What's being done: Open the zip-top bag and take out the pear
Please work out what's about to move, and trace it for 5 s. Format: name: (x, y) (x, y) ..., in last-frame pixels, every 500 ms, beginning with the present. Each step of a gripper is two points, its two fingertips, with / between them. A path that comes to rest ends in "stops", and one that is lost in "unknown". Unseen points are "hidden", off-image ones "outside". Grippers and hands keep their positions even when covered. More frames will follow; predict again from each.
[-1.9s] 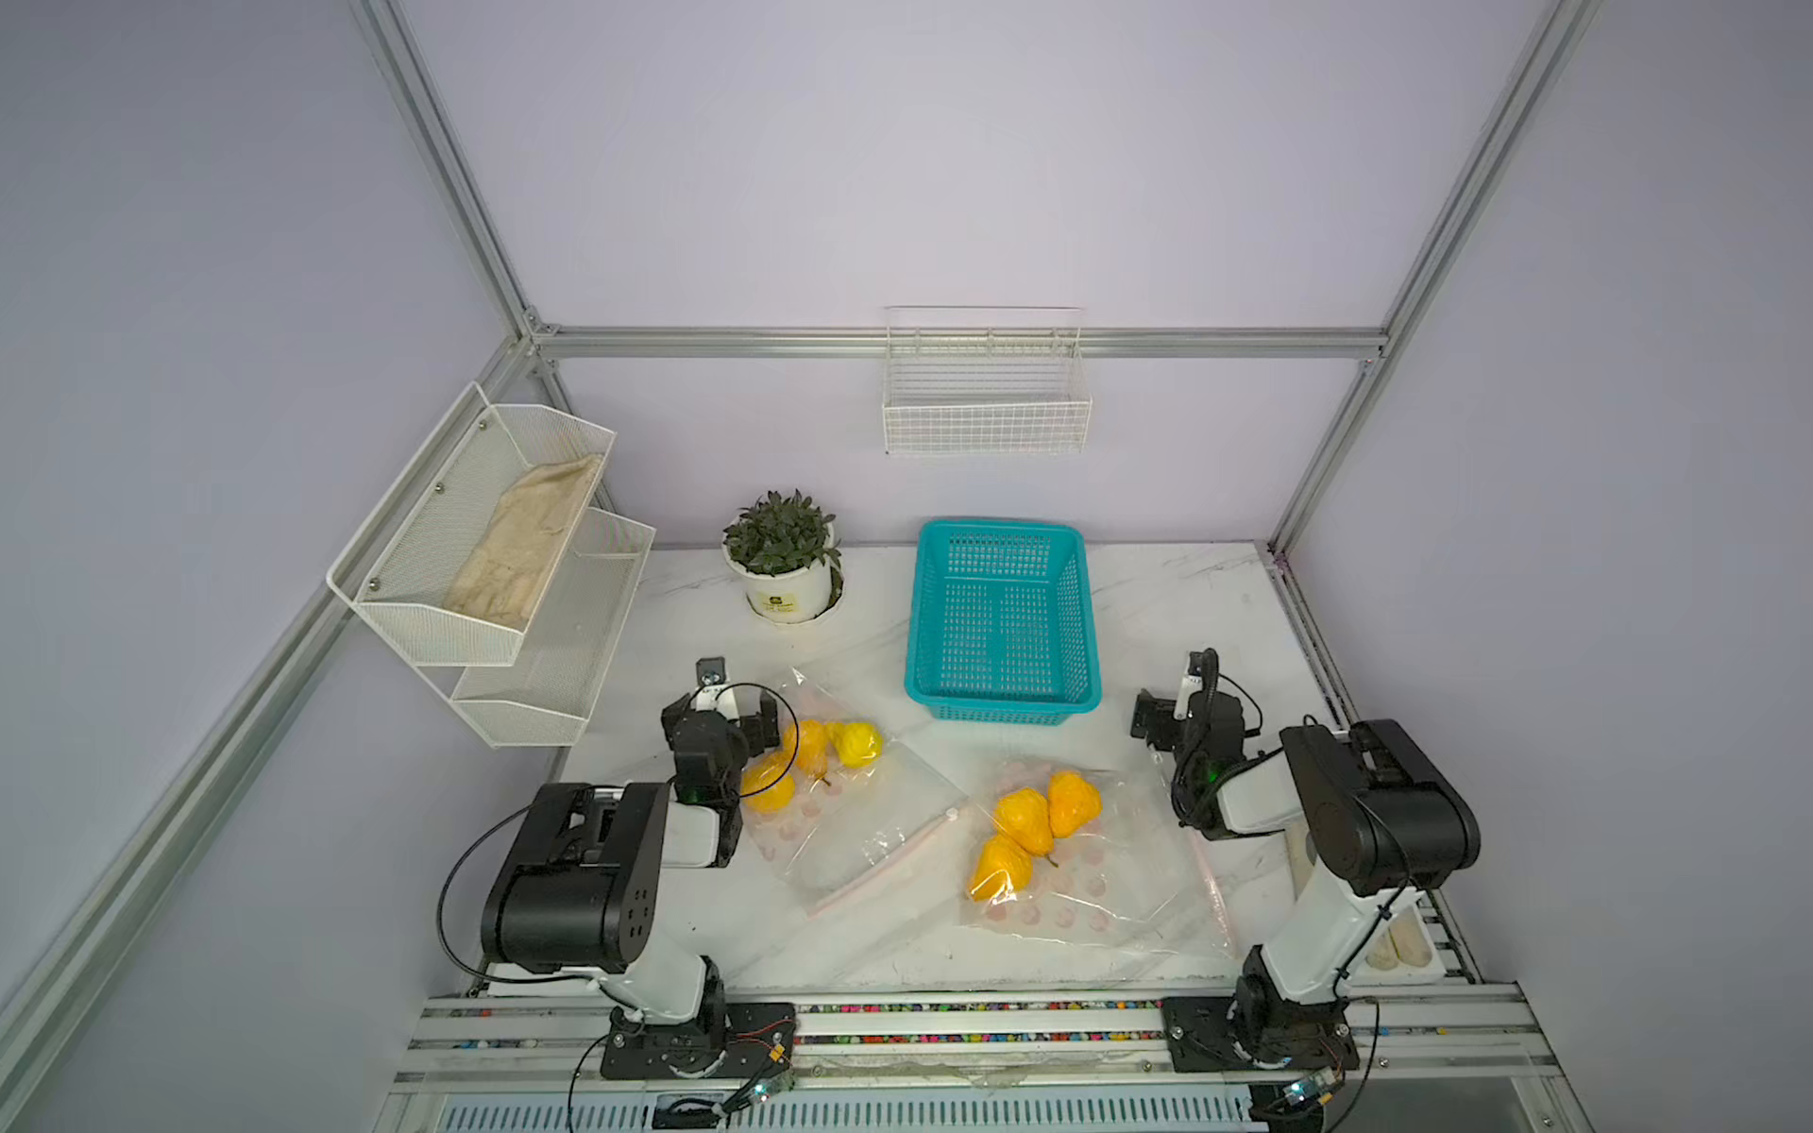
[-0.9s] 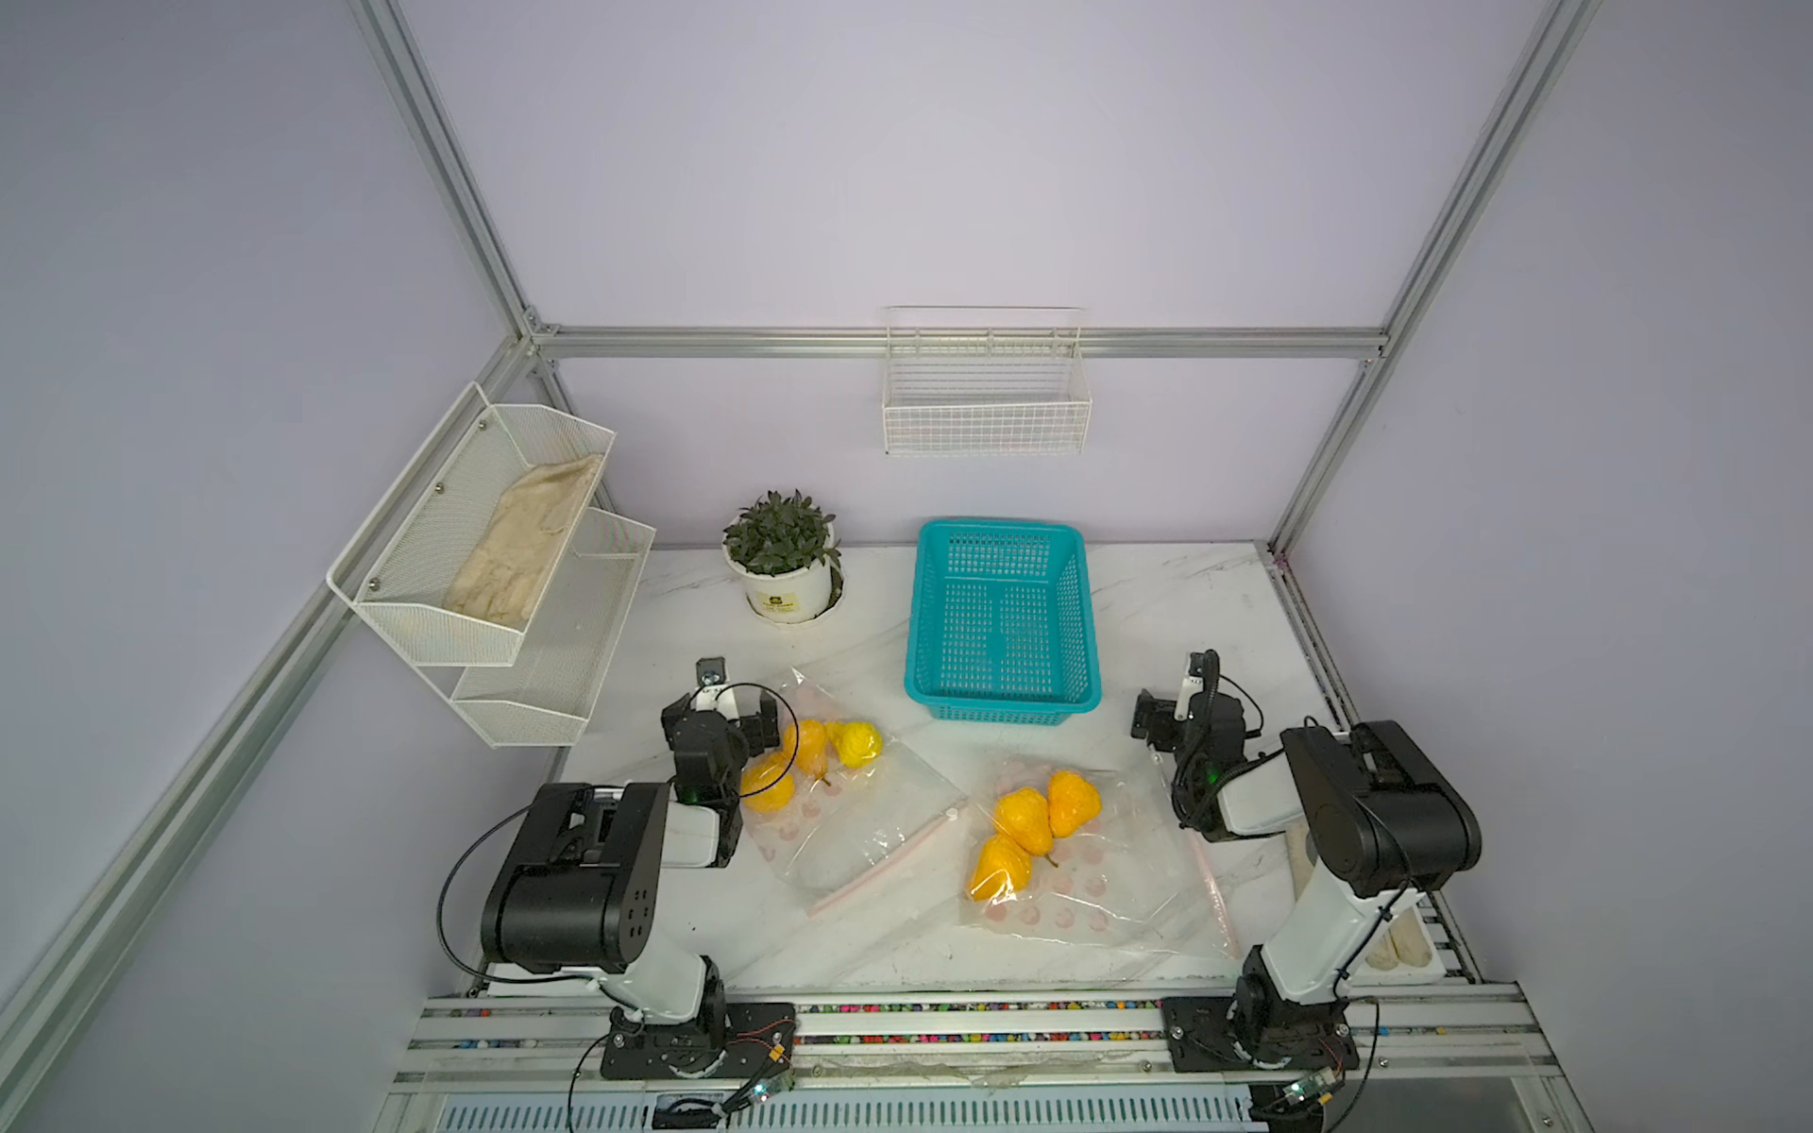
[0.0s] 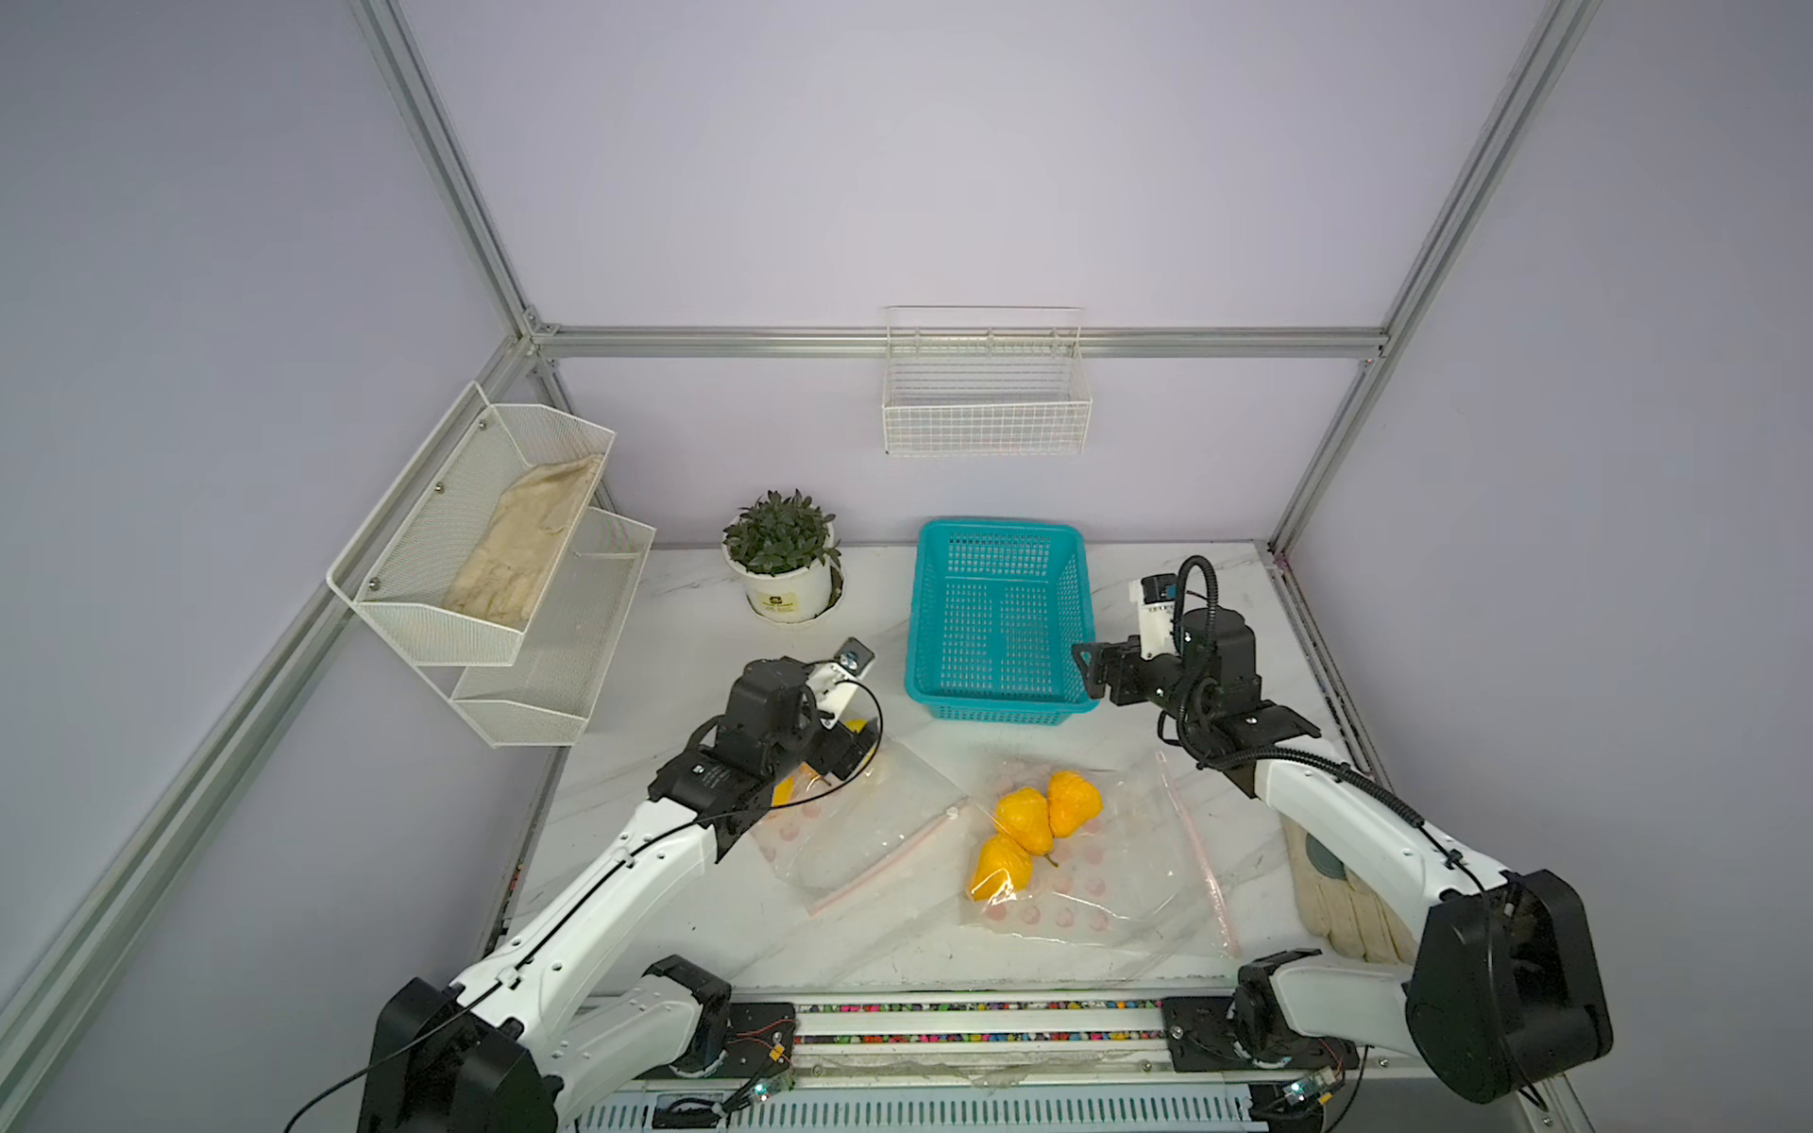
clear zip-top bag: (841, 793) (841, 793) (841, 793) (840, 790) (832, 780) (827, 761) stops
robot's left gripper: (814, 670)/(870, 717) (896, 776)/(914, 836) (883, 816)/(894, 874) (890, 818)/(903, 876) (882, 834)/(883, 836) (838, 758)/(838, 759) (835, 745)/(835, 746) (837, 752)/(837, 752) (836, 756)/(836, 756) (860, 694)/(892, 770) (915, 697)/(926, 737)
robot's right gripper: (1077, 647)/(1131, 641) (1081, 660)/(1137, 649) (1085, 663)/(1143, 651) (1085, 663)/(1143, 651) (1102, 664)/(1150, 656) (1065, 662)/(1098, 646) (967, 687)/(970, 650) (943, 753)/(937, 710) (932, 742)/(931, 740) (927, 726)/(927, 724) (922, 729)/(922, 728)

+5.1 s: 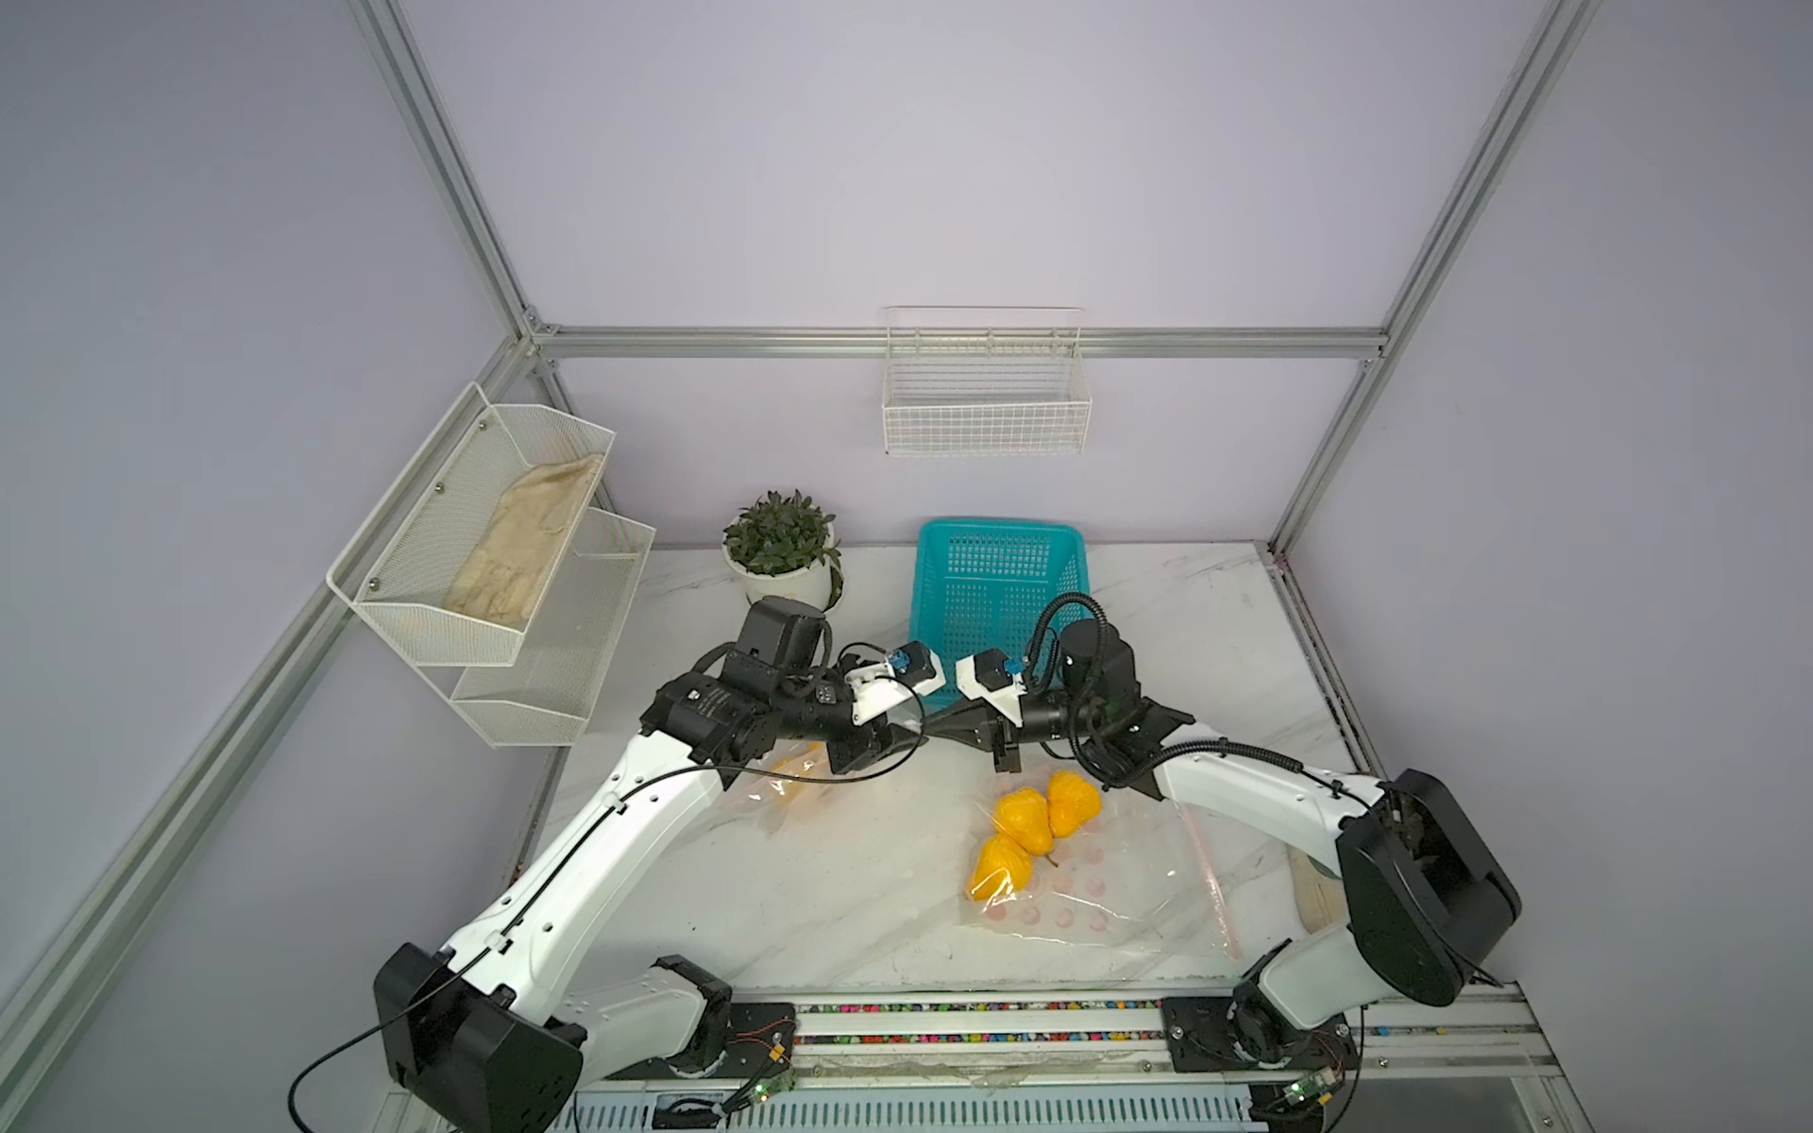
clear zip-top bag: (827, 756) (827, 756) (825, 759) (827, 759) (862, 753) (880, 755) (876, 761) (861, 763) stops
orange pear: hidden hidden (810, 759) hidden hidden hidden (853, 739) hidden hidden hidden hidden
robot's left gripper: (916, 701)/(926, 738) (913, 710)/(920, 740) (917, 725)/(918, 732) (899, 731)/(900, 735) (865, 740)/(866, 744) (816, 773)/(817, 777) (831, 723)/(853, 784) (876, 719)/(897, 754) stops
robot's right gripper: (922, 730)/(922, 729) (922, 732)/(922, 731) (922, 731)/(921, 730) (926, 726)/(926, 724) (972, 692)/(972, 691) (979, 685)/(979, 684) (968, 695)/(968, 694) (959, 721)/(959, 719) (962, 732)/(962, 731) stops

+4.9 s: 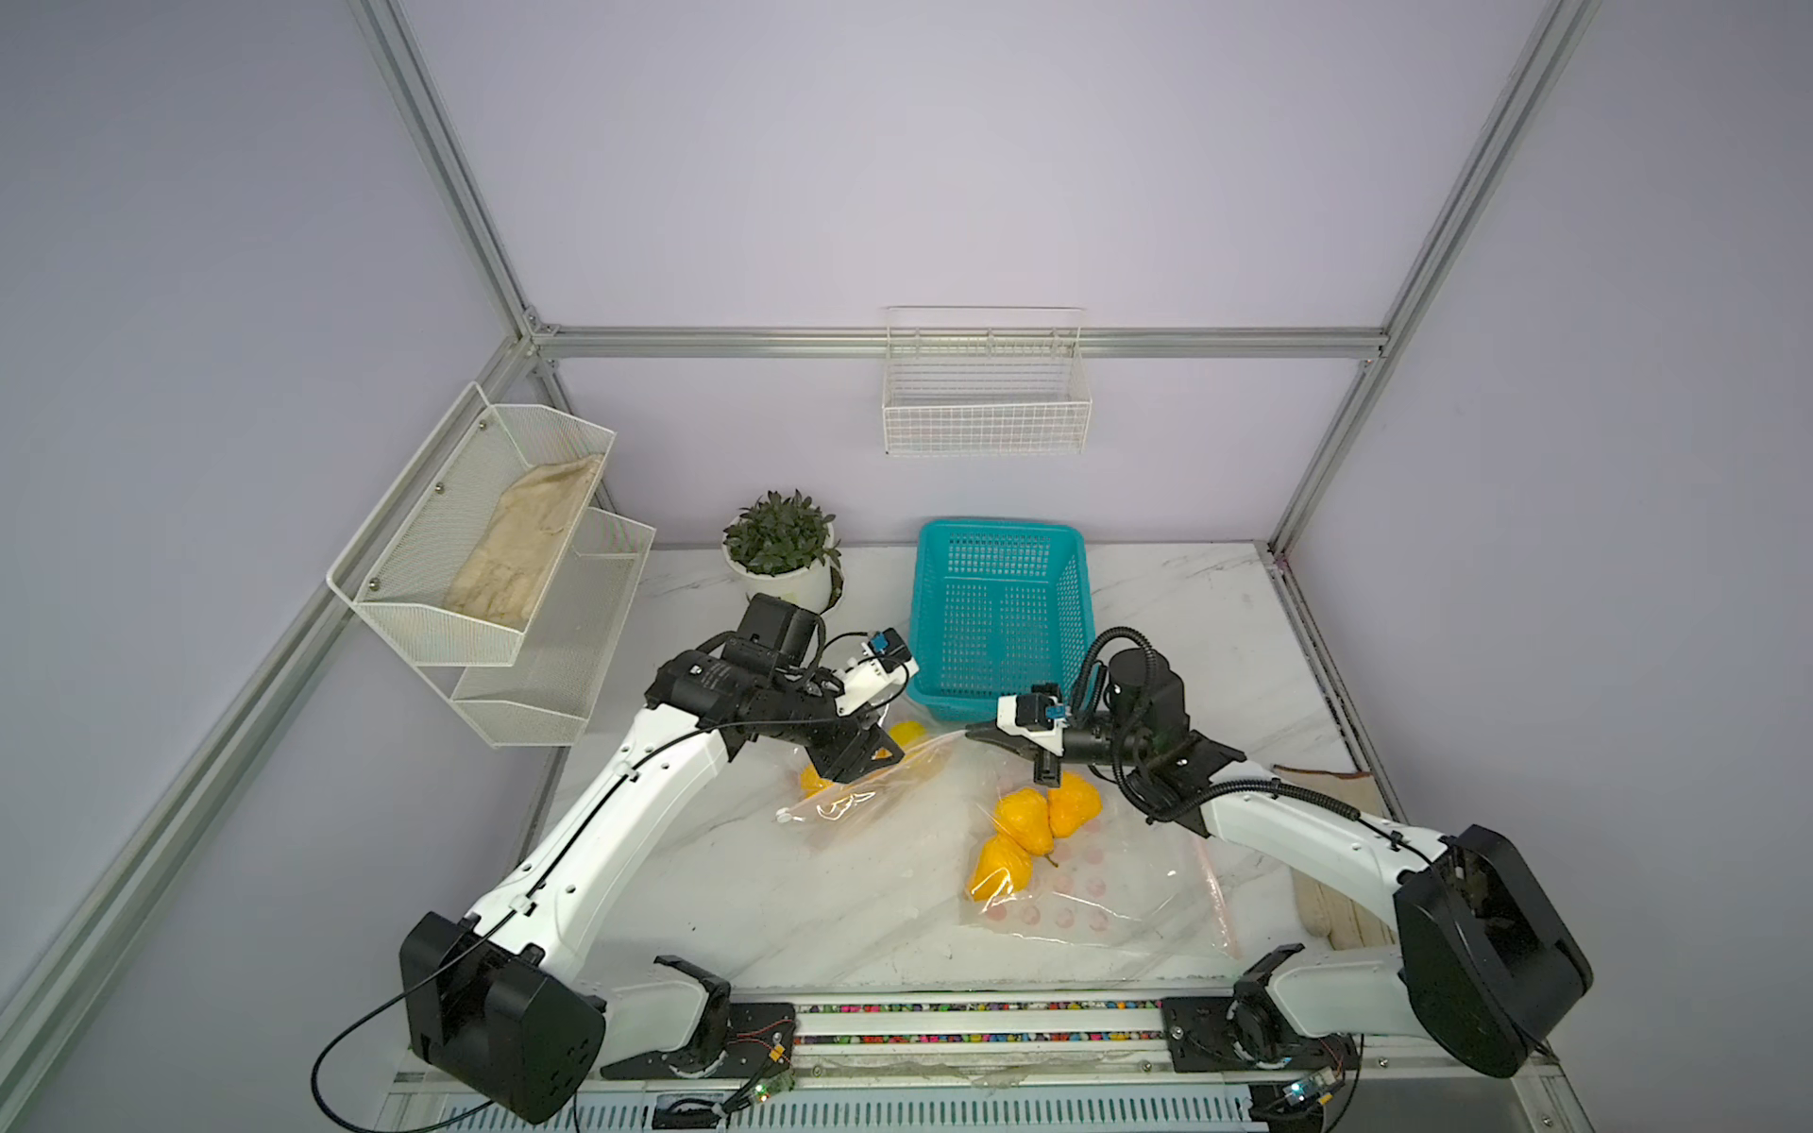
clear zip-top bag: (864, 773) (868, 771) (871, 769) (884, 768) (897, 768) (899, 770) (896, 766) (902, 751) (904, 734) stops
orange pear: (821, 782) (824, 782) (826, 782) (831, 782) (840, 785) (844, 790) (842, 786) (857, 785) stops
robot's left gripper: (880, 721)/(901, 755) (881, 731)/(896, 755) (888, 752)/(894, 762) (904, 762)/(904, 762) (931, 750)/(932, 751) (938, 739)/(938, 740) (925, 713)/(926, 713) (915, 684)/(916, 684) (906, 651)/(906, 651) (919, 651)/(919, 651) (926, 666)/(927, 666)
robot's right gripper: (968, 735)/(968, 734) (968, 735)/(968, 733) (969, 728)/(969, 726) (968, 703)/(983, 666) (993, 686)/(1013, 686) (960, 730)/(994, 746) (980, 758)/(987, 761) (997, 758)/(1004, 761) (968, 699)/(1003, 703) (937, 698)/(951, 700) (902, 735)/(913, 738)

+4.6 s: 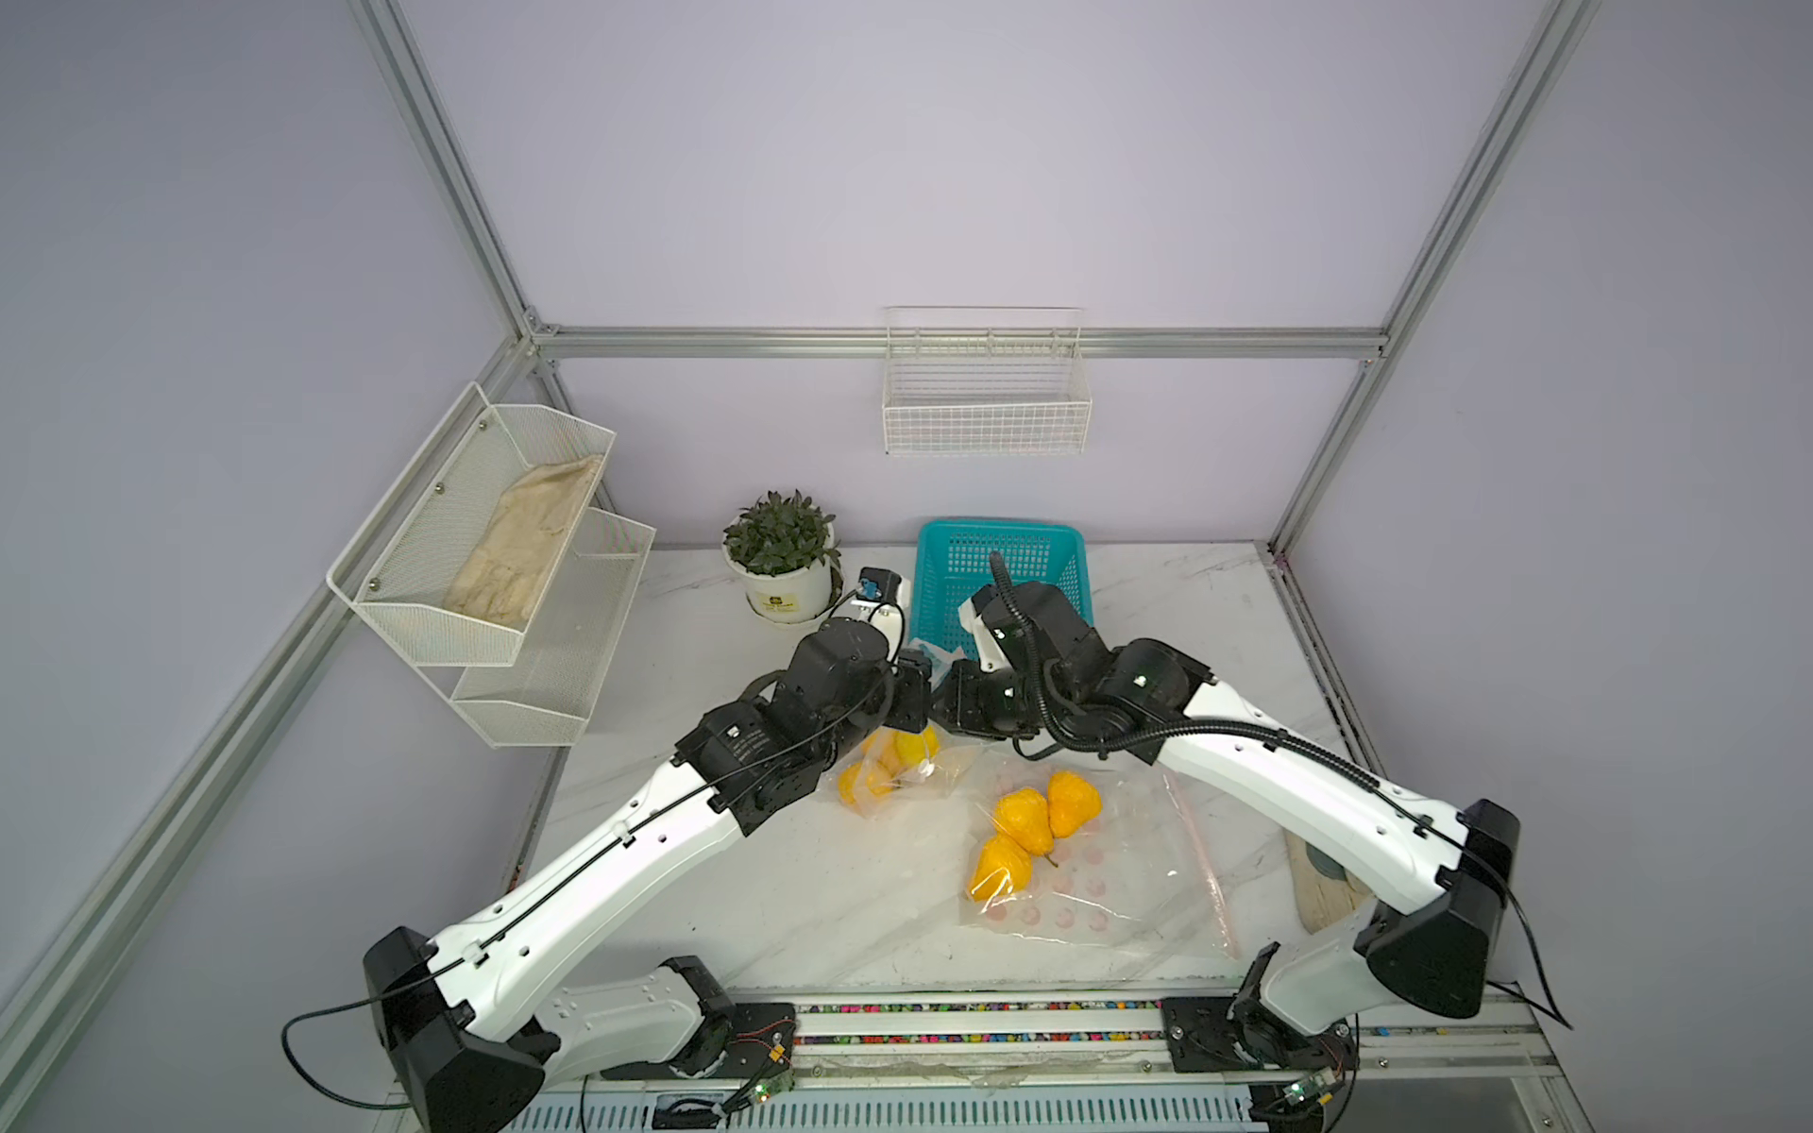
clear zip-top bag: (904, 734) (900, 736) (896, 739) (892, 742) (878, 749) (866, 755) (861, 763) (863, 768) (864, 773) (870, 779) (841, 770)
yellow pear: (912, 745) hidden hidden hidden (894, 735) (874, 728) (859, 729) (863, 734) (867, 739) (873, 748) (824, 736)
orange pear: (889, 756) hidden hidden hidden hidden (841, 713) (830, 719) (833, 719) (836, 719) (856, 714) (810, 691)
orange pear: (864, 782) (862, 778) (860, 774) (858, 770) (841, 761) (827, 761) (817, 770) (822, 780) (827, 790) (827, 785) (790, 756)
robot's left gripper: (921, 655)/(922, 655) (927, 667)/(928, 668) (934, 669)/(935, 669) (926, 694)/(958, 699) (817, 646)/(881, 646) (759, 675)/(803, 658) (797, 739)/(829, 724) (820, 752)/(822, 752) (817, 760)/(818, 760) (839, 737)/(839, 737) (796, 694)/(796, 694)
robot's right gripper: (925, 706)/(937, 708) (892, 736)/(905, 741) (875, 713)/(905, 730) (900, 694)/(929, 721) (892, 722)/(925, 739) (881, 746)/(911, 751) (852, 767)/(874, 762) (848, 795)/(861, 791) (878, 770)/(888, 768) (859, 795)/(865, 793) (881, 802)/(888, 800)

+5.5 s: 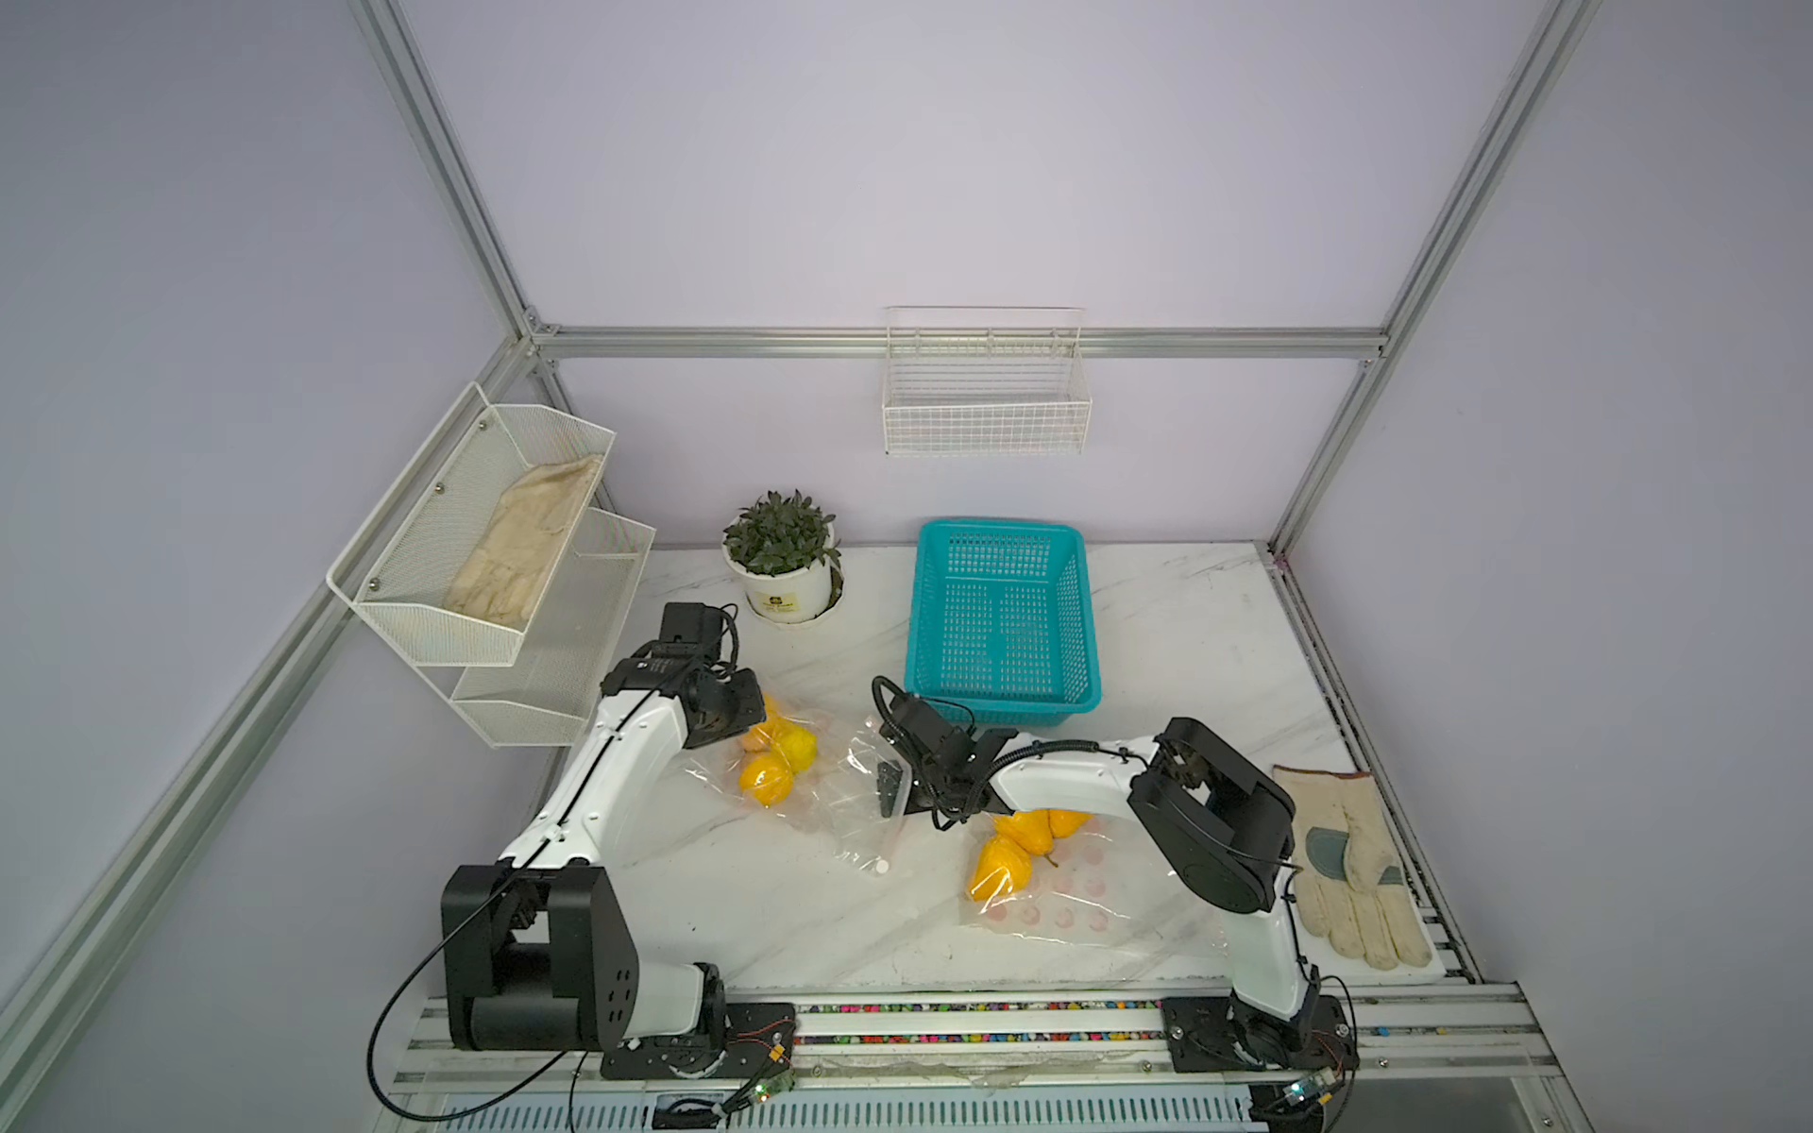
clear zip-top bag: (807, 782) (809, 782) (845, 787) (857, 777) (852, 777) (846, 772) (844, 779) (854, 779) stops
yellow pear: (793, 748) (796, 746) (850, 748) (858, 741) (847, 747) (848, 740) (852, 730) (863, 727) (870, 739) (878, 745) (878, 756)
orange pear: (768, 731) (766, 729) (837, 711) (843, 700) (839, 704) (825, 712) (822, 714) (834, 714) stops
orange pear: (765, 779) (765, 787) (801, 776) (810, 765) (806, 768) (798, 774) (797, 788) (814, 791) stops
robot's left gripper: (741, 716)/(741, 716) (743, 738)/(743, 738) (836, 720)/(837, 720) (823, 708)/(823, 708) (833, 711)/(833, 711) (805, 743)/(830, 731) (797, 751)/(826, 742) (834, 758)/(849, 755) (812, 729)/(845, 723) (859, 695)/(882, 691) (864, 730)/(880, 727)
robot's right gripper: (889, 793)/(891, 793) (896, 797)/(900, 796) (853, 806)/(873, 802) (875, 772)/(896, 774) (854, 768)/(864, 770) (855, 755)/(881, 759) (847, 756)/(881, 760) (846, 762)/(883, 755) (857, 785)/(892, 766) (883, 792)/(914, 766) (882, 788)/(912, 761)

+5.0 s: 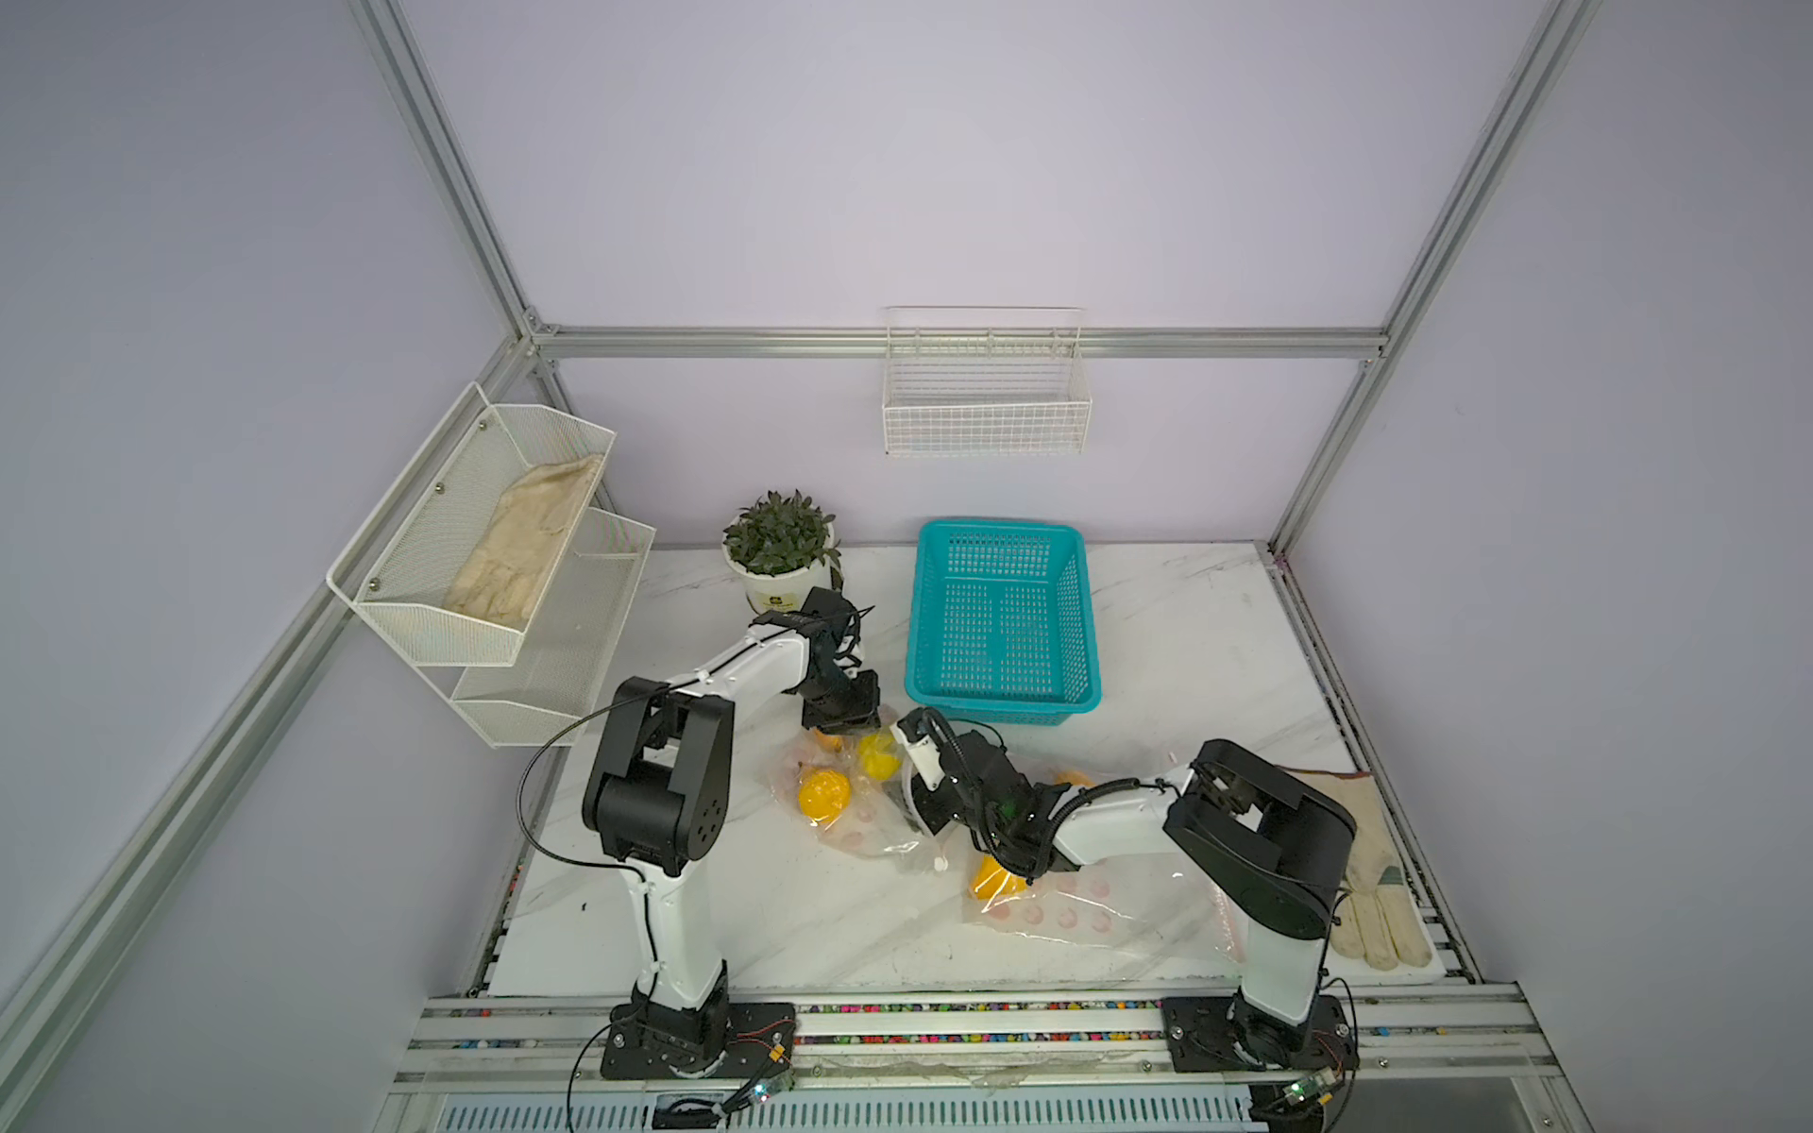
clear zip-top bag: (864, 787) (855, 804) (851, 810) (850, 813) (844, 813) (841, 810) (837, 810) (830, 807) (826, 800) stops
yellow pear: (878, 756) (866, 785) (863, 796) (862, 801) (872, 798) (868, 794) (881, 808) (902, 791) (940, 669) (966, 583) (966, 611)
orange pear: (833, 728) hidden hidden hidden hidden hidden hidden hidden hidden (779, 728) (779, 728)
orange pear: (821, 793) (812, 798) (809, 800) (807, 802) (804, 804) (801, 802) (796, 806) (778, 807) stops
robot's left gripper: (864, 730)/(880, 727) (860, 756)/(872, 754) (865, 760)/(872, 759) (867, 763)/(873, 762) (871, 767)/(875, 767) (865, 764)/(868, 763) (859, 769)/(863, 769) (814, 767)/(818, 767) (809, 737)/(829, 731) (775, 691)/(800, 683) (707, 749)/(737, 733)
robot's right gripper: (882, 788)/(912, 761) (862, 825)/(874, 802) (863, 820)/(875, 778) (866, 830)/(860, 793) (863, 824)/(854, 772) (864, 825)/(855, 765) (877, 819)/(872, 772) (903, 815)/(904, 765) (947, 627)/(981, 597) (955, 598)/(988, 598) (947, 588)/(990, 594)

